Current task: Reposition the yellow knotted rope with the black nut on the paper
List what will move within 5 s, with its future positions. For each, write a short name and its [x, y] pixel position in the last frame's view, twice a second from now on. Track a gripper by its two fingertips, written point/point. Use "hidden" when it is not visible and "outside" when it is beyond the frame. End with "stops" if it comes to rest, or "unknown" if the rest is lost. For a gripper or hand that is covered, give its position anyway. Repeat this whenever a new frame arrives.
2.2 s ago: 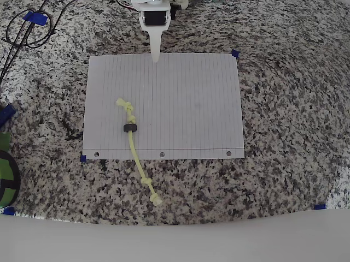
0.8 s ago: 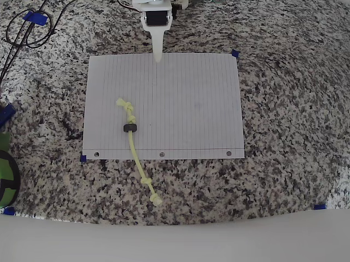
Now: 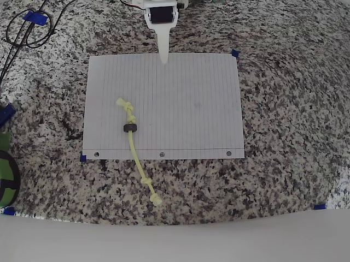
yellow knotted rope: [136, 151] [136, 151] [136, 151] [136, 151] [136, 151] [136, 151] [136, 151] [135, 150] [129, 146] [100, 109] [74, 74]
black nut: [130, 128] [130, 128] [130, 128] [130, 128] [130, 128] [130, 128] [130, 128] [130, 128] [126, 125] [100, 106] [77, 88]
white robot gripper: [165, 64]/[165, 61] [157, 80]/[160, 73] [145, 99]/[153, 87] [124, 108]/[136, 94] [121, 110]/[134, 97] [123, 113]/[135, 101] [125, 113]/[134, 103] [125, 110]/[131, 103] [121, 106]/[126, 100] [94, 79]/[100, 74] [70, 54]/[78, 49]

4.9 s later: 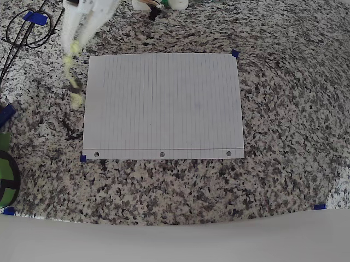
yellow knotted rope: [72, 74] [81, 76] [141, 93] [140, 92] [106, 85] [115, 79] [128, 81] [138, 83] stops
black nut: [75, 88] [83, 89] [132, 107] [135, 108] [108, 100] [106, 88] [113, 90] [120, 92] stops
white robot gripper: [68, 54]/[76, 49] [80, 54]/[87, 50] [150, 67]/[155, 62] [143, 62]/[148, 58] [101, 55]/[108, 52] [126, 56]/[131, 53] [148, 60]/[152, 56] [158, 64]/[162, 60] [151, 69]/[157, 64] [139, 80]/[145, 71] [123, 96]/[128, 82]

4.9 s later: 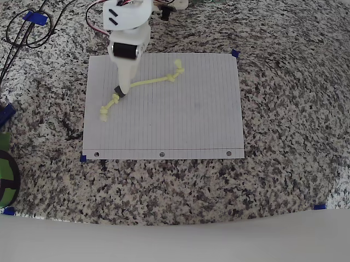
yellow knotted rope: [141, 84] [141, 84] [141, 84] [141, 84] [141, 84] [140, 84] [140, 85] [135, 88] [106, 74] [101, 35] [71, 63]
black nut: [120, 92] [120, 92] [120, 92] [120, 92] [120, 92] [120, 92] [120, 92] [119, 91] [119, 92] [118, 51] [70, 78]
white robot gripper: [125, 94]/[131, 81] [117, 104]/[118, 89] [107, 110]/[103, 96] [107, 113]/[103, 101] [106, 117]/[102, 103] [107, 116]/[103, 105] [103, 113]/[101, 106] [96, 108]/[95, 102] [76, 61]/[78, 56] [67, 21]/[71, 18] [57, 50]/[62, 45]

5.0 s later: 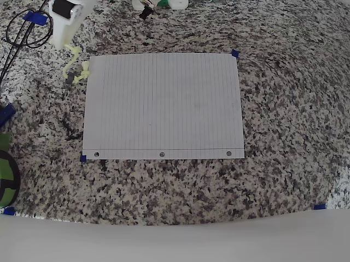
yellow knotted rope: [71, 63] [119, 69] [137, 71] [146, 76] stops
black nut: [70, 78] [113, 81] [124, 81] stops
white robot gripper: [57, 50]/[62, 45] [125, 60]/[125, 56] [157, 63]/[152, 59] [169, 66]/[159, 60] [165, 65]/[156, 60] [150, 66]/[147, 61] [145, 66]/[146, 63] [150, 66]/[150, 62] [151, 64]/[151, 61] [150, 63]/[150, 60] [150, 61]/[150, 58]

